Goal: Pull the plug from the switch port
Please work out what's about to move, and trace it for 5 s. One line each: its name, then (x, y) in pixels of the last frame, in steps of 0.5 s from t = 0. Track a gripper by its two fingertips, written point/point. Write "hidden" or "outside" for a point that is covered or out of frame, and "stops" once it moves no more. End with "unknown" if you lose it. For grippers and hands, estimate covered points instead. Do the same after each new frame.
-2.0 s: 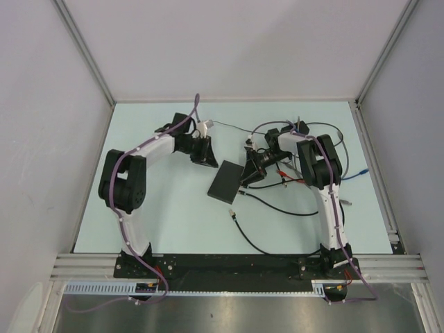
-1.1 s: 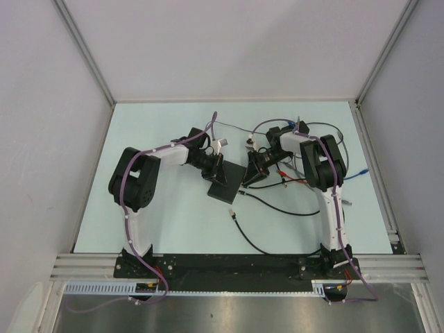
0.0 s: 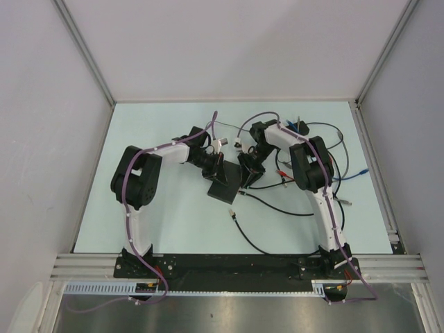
black network switch: (226, 182) (228, 182) (230, 183) (230, 183) (230, 183) (229, 181) (230, 181) stops
robot's left gripper: (228, 184)/(228, 184) (229, 184)/(229, 184) (229, 185)/(229, 185) (229, 184)/(229, 184) (229, 184)/(229, 184) (229, 183)/(229, 183) (230, 183)/(230, 183) (231, 183)/(231, 183) (231, 178)/(231, 178) (226, 173)/(228, 174) (233, 183)/(235, 184)
robot's right gripper: (244, 188)/(247, 189) (246, 188)/(248, 189) (247, 194)/(252, 196) (248, 191)/(251, 193) (245, 189)/(248, 191) (246, 187)/(248, 188) (248, 187)/(250, 188) (249, 188)/(250, 189) (250, 193)/(252, 194) (249, 191)/(253, 195) (248, 188)/(251, 191)

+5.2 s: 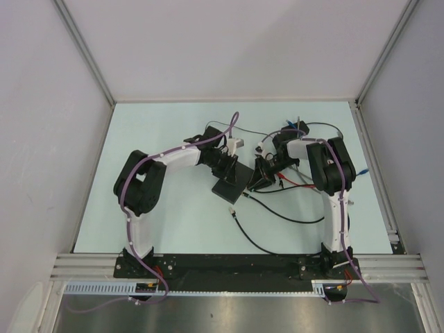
robot's left gripper: (234, 183)/(236, 184) (234, 183)/(234, 183) (235, 184)/(235, 184) (235, 185)/(235, 185) (233, 184)/(233, 184) (230, 182)/(230, 182) (222, 168)/(233, 175) (223, 165)/(234, 173) (223, 165)/(234, 172) (225, 174)/(233, 180) (231, 173)/(237, 177)
robot's right gripper: (248, 189)/(250, 191) (249, 191)/(250, 192) (251, 194)/(252, 195) (252, 198)/(253, 199) (251, 195)/(252, 196) (247, 189)/(248, 189) (241, 186)/(245, 188) stops

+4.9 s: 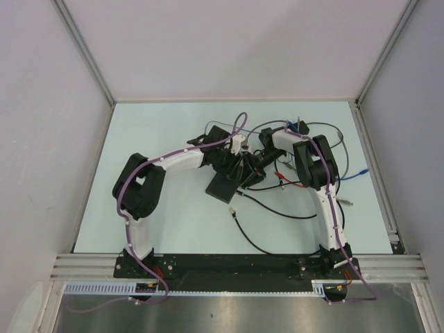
black ethernet cable: (307, 188) (307, 188) (307, 189) (308, 191) (313, 197) (332, 186) stops
robot's left gripper: (229, 174)/(236, 178) (231, 172)/(238, 177) (234, 174)/(238, 175) (234, 175)/(236, 176) (235, 176)/(237, 177) (234, 173)/(241, 177) (207, 176)/(217, 185) (201, 172)/(208, 176) (213, 182)/(218, 184) (218, 182)/(221, 183) (218, 182)/(221, 183)
robot's right gripper: (240, 186)/(244, 189) (243, 190)/(243, 190) (245, 194)/(245, 194) (245, 193)/(245, 193) (248, 205)/(248, 205) (282, 163)/(283, 163) (284, 150)/(294, 150) (253, 183)/(259, 181) (236, 165)/(247, 156) (239, 188)/(244, 188) (235, 189)/(239, 190)

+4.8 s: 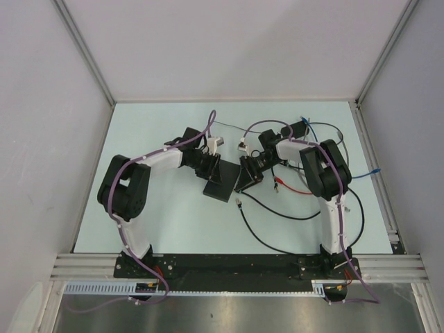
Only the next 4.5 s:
black ethernet cable: (298, 187) (298, 187) (298, 187) (298, 187) (298, 187) (300, 189) (305, 190) (309, 180) (311, 176) (311, 176)
robot's left gripper: (218, 182)/(221, 183) (218, 182)/(222, 183) (219, 181)/(223, 183) (219, 181)/(223, 182) (220, 179)/(222, 180) (221, 177)/(222, 178) (220, 175)/(221, 176) (203, 172)/(210, 176) (182, 136)/(201, 144) (161, 126)/(182, 133)
robot's right gripper: (236, 189)/(240, 189) (234, 190)/(237, 191) (235, 191)/(237, 191) (236, 191)/(238, 191) (238, 193)/(240, 193) (240, 195)/(242, 195) (252, 202)/(253, 202) (287, 149)/(301, 148) (293, 125)/(313, 123) (305, 118)/(328, 115)

